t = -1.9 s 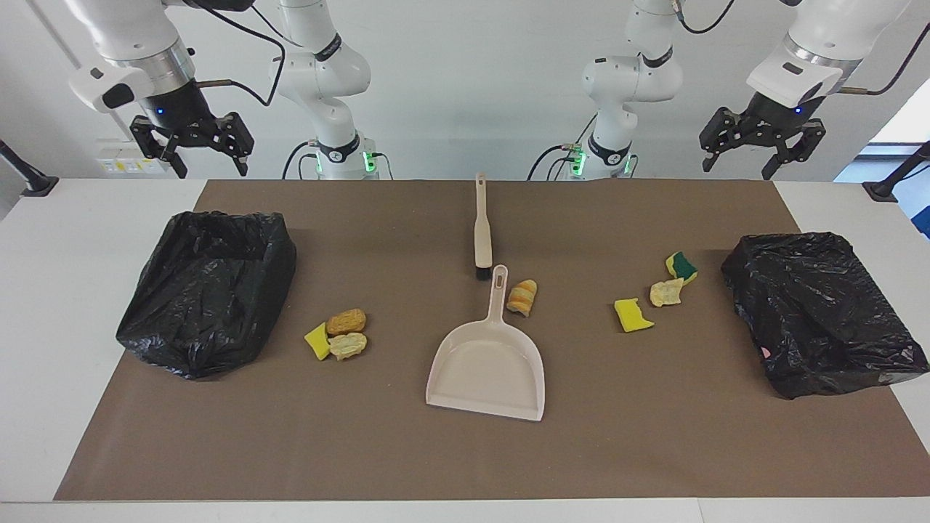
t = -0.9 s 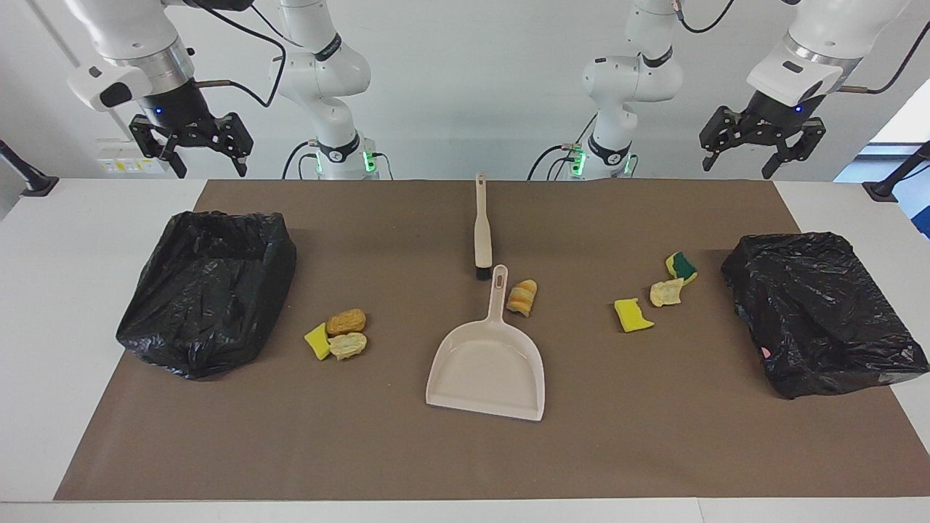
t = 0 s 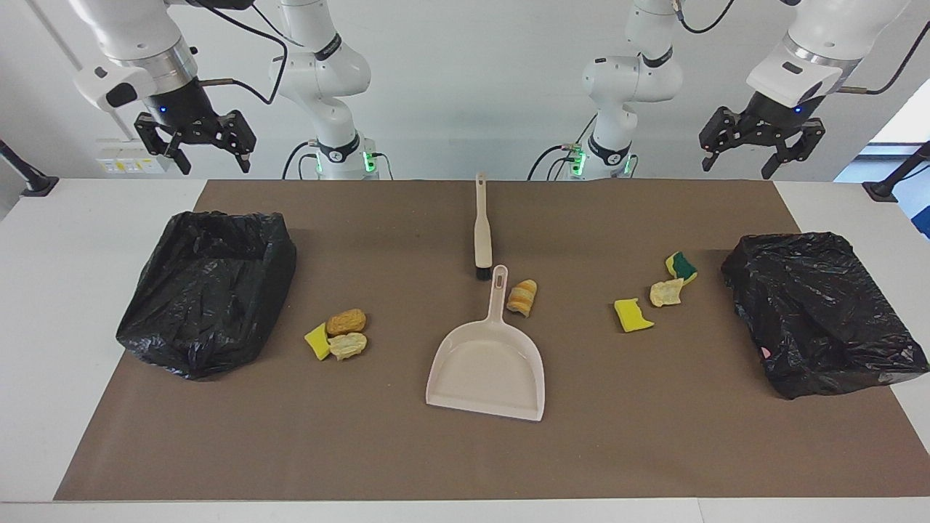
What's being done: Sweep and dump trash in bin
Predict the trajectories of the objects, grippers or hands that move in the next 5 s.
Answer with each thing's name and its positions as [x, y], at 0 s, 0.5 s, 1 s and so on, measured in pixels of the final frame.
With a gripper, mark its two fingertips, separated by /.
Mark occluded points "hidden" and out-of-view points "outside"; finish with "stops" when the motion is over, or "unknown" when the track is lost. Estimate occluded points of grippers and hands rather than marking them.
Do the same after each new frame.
robot's left gripper: [709, 168]/[765, 174] [701, 167]/[757, 174] [690, 164]/[745, 172] [669, 162]/[723, 171] [639, 157]/[691, 168] [560, 164]/[607, 174] [496, 176]/[536, 186] [473, 188]/[508, 197] [462, 192]/[495, 200] [469, 198]/[490, 203] [483, 205]/[493, 207]
robot's right gripper: [190, 170]/[245, 169] [189, 170]/[245, 169] [190, 170]/[245, 169] [191, 170]/[245, 169] [196, 169]/[250, 168] [218, 173]/[270, 174] [268, 220]/[318, 223] [308, 249]/[355, 253] [347, 265]/[392, 271] [378, 271]/[423, 277] [401, 272]/[445, 276]

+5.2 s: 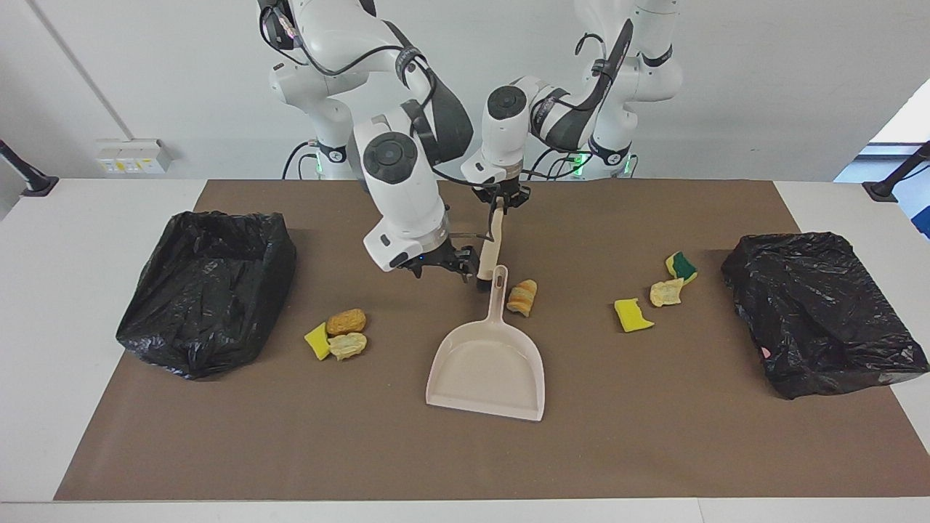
beige hand brush: [491, 245] [527, 260] [561, 261] [596, 250] [670, 241] [717, 237] [718, 240] [709, 244] [659, 263] [630, 275] [606, 281]
beige dustpan: [488, 359] [488, 359] [488, 359] [488, 359] [488, 359] [489, 359] [494, 360] [500, 355] [478, 326] [481, 300] [488, 287]
striped croissant piece: [522, 296] [541, 301] [583, 303] [604, 306] [607, 304] [607, 304] [607, 304] [607, 304] [601, 304] [589, 304] [568, 308]
yellow sponge piece with green backing: [632, 315] [632, 315] [632, 315] [635, 317] [635, 317] [635, 317] [635, 317] [633, 318] [611, 335] [596, 339] [570, 347]
green and yellow sponge piece: [680, 266] [680, 266] [680, 266] [680, 266] [680, 266] [680, 266] [680, 266] [677, 267] [640, 283] [611, 288] [589, 292]
pale bread scrap: [666, 292] [666, 292] [666, 292] [666, 292] [666, 292] [666, 292] [666, 292] [664, 294] [646, 313] [623, 318] [597, 326]
robot's left gripper: [491, 210]/[501, 211] [520, 223]/[530, 224] [565, 220]/[575, 218] [603, 207]/[613, 203] [660, 211]/[669, 205] [684, 211]/[693, 205] [686, 215]/[695, 210] [675, 219]/[685, 215] [645, 229]/[655, 227] [614, 239]/[624, 238] [589, 248]/[599, 247]
robot's right gripper: [418, 275]/[462, 279] [448, 283]/[490, 286] [458, 296]/[500, 300] [479, 296]/[520, 297] [476, 297]/[516, 299] [487, 299]/[506, 301] [486, 302]/[500, 302] [457, 286]/[470, 282] [427, 275]/[438, 269] [427, 262]/[435, 254] [432, 260]/[438, 250]

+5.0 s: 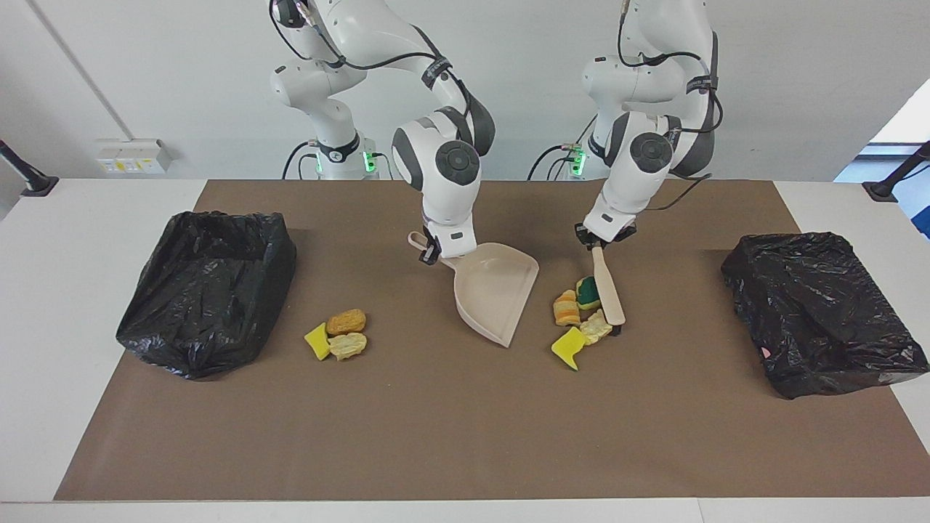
beige hand brush: [604, 282] [551, 278] [528, 257] [541, 271] [566, 315] [570, 350] [567, 358] [551, 331] [530, 293] [525, 279] [537, 266]
beige dustpan: [488, 286] [488, 279] [488, 279] [488, 283] [489, 288] [490, 288] [490, 288] [490, 288] [490, 288] [484, 289] [470, 289]
striped croissant piece: [567, 308] [515, 309] [500, 309] [489, 315] [482, 320] [482, 320] [482, 320] [478, 309] [470, 291] [462, 285] [447, 285]
yellow sponge piece with green backing: [568, 347] [530, 368] [527, 369] [526, 369] [526, 369] [526, 369] [524, 365] [509, 344] [486, 318] [482, 312] [487, 308]
green and yellow sponge piece: [587, 292] [533, 283] [507, 275] [500, 279] [500, 285] [501, 286] [501, 286] [499, 283] [494, 276] [487, 272] [476, 273]
pale bread scrap: [596, 327] [540, 334] [536, 333] [535, 333] [535, 333] [535, 333] [535, 333] [526, 318] [508, 293] stops
robot's left gripper: [587, 249]/[597, 248] [541, 242]/[551, 243] [522, 218]/[532, 220] [533, 225]/[544, 227] [573, 275]/[584, 278] [582, 309]/[593, 314] [585, 318]/[595, 324] [581, 293]/[590, 300] [550, 253]/[559, 260] [538, 243]/[548, 247] [539, 225]/[550, 227]
robot's right gripper: [432, 261]/[438, 250] [430, 263]/[434, 252] [430, 263]/[434, 252] [431, 256]/[438, 246] [437, 250]/[445, 242] [438, 250]/[446, 241] [438, 250]/[446, 241] [438, 250]/[447, 241] [438, 250]/[447, 241] [434, 248]/[443, 240] [413, 244]/[423, 236]

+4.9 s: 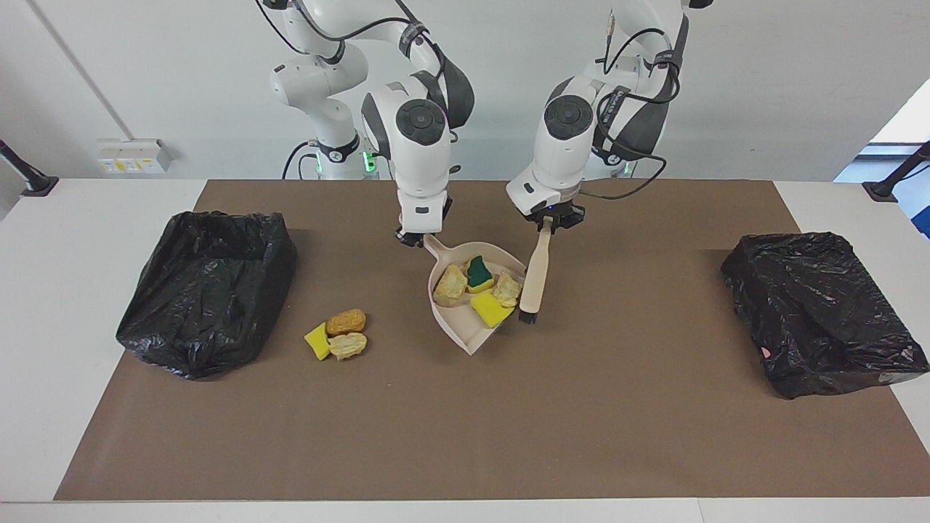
beige hand brush: [536, 269] [541, 258] [545, 239] [517, 212] [508, 214] [505, 215] stops
beige dustpan: [472, 289] [461, 289] [440, 291] [291, 286] [190, 268] [148, 259] [138, 260] [117, 255] [108, 254] [111, 253] [191, 256]
striped croissant piece: [450, 285] [435, 285] [412, 286] [263, 283] [163, 266] [145, 264] [147, 269] [166, 288] [177, 298] [177, 302] hidden
yellow sponge piece with green backing: [491, 308] [473, 310] [451, 311] [305, 305] [208, 284] [186, 280] [186, 284] [203, 295] [209, 300] [209, 301] hidden
green and yellow sponge piece: [480, 273] [465, 273] [444, 275] [301, 269] [203, 251] [174, 246] [172, 251] [175, 255] [177, 257] [182, 271] hidden
pale bread scrap: [507, 291] [493, 292] [472, 292] [329, 283] [233, 263] [208, 256] [204, 258] [199, 257] [198, 257] [196, 257] hidden
robot's left gripper: [540, 230]/[551, 232] [539, 209]/[551, 209] [518, 188]/[529, 187] [507, 177]/[517, 177] [497, 183]/[506, 182] [496, 184]/[507, 184] [489, 195]/[524, 197] [547, 206]/[589, 211] [652, 188]/[705, 194] [686, 161]/[741, 166] [704, 160]/[760, 164]
robot's right gripper: [419, 245]/[429, 236] [398, 242]/[409, 234] [346, 238]/[358, 229] [236, 237]/[248, 227] [115, 222]/[129, 212] [62, 215]/[74, 204] [50, 213]/[63, 202] [25, 203]/[38, 191] [21, 204]/[34, 190] [30, 186]/[46, 175] [131, 171]/[150, 166]

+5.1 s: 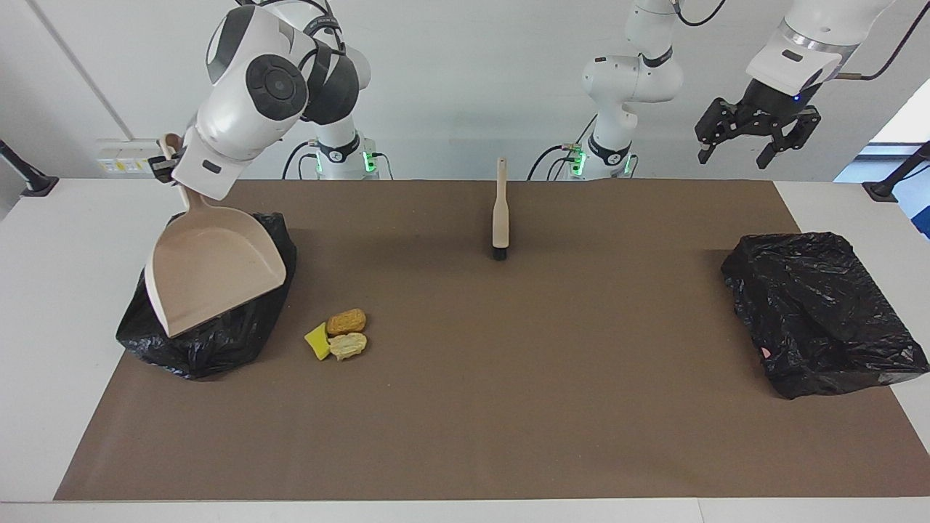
beige dustpan: [211, 257] [324, 281] [419, 317] [499, 343] [510, 350] stops
robot's right gripper: [170, 178]/[188, 175] [304, 209]/[321, 209] [429, 255]/[444, 258] [506, 286]/[520, 287] [502, 297]/[528, 296] [476, 280]/[520, 278] [438, 202]/[484, 200] [469, 170]/[510, 172] [483, 181]/[518, 183] [486, 180]/[519, 183] [494, 183]/[508, 184]

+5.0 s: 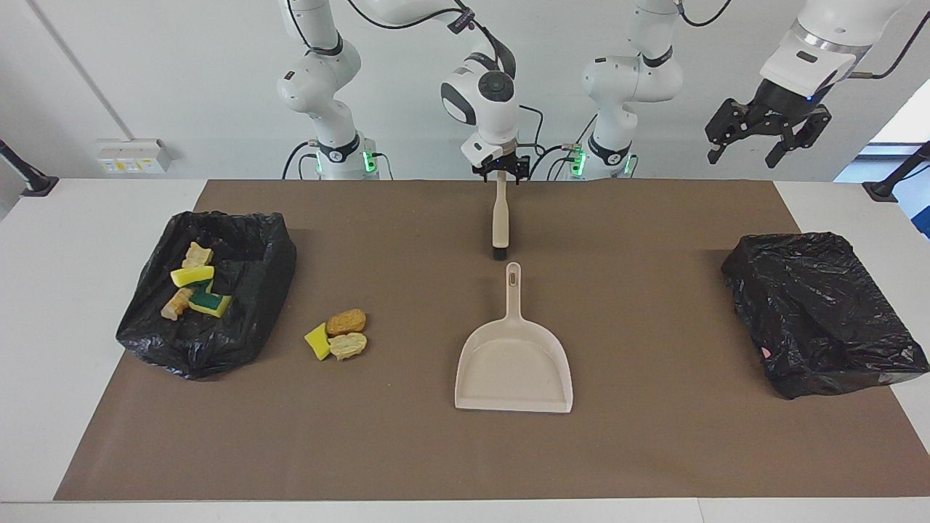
beige hand brush: [500, 214] [493, 215] [427, 212] [369, 223] [331, 240] [312, 254] [299, 294] [310, 313] [332, 312] [356, 293] [352, 291]
small yellow sponge wedge: [317, 340] [317, 340] [317, 340] [317, 340] [317, 340] [317, 340] [318, 340] [323, 340] [339, 337] [373, 330] [372, 330]
golden brown bread piece: [346, 321] [346, 321] [346, 321] [346, 321] [346, 321] [346, 321] [346, 321] [347, 321] [363, 318] [407, 308] [407, 308]
pale oval bread piece: [347, 344] [347, 344] [347, 344] [347, 344] [347, 344] [347, 344] [347, 344] [349, 344] [365, 346] [401, 350] [403, 350]
robot's right gripper: [495, 183]/[507, 185] [484, 182]/[494, 184] [429, 171]/[441, 173] [374, 179]/[386, 181] [332, 198]/[344, 199] [305, 216]/[317, 217] [296, 250]/[308, 251] [311, 270]/[323, 271] [361, 262]/[372, 262] [350, 244]/[362, 244] [344, 244]/[356, 244]

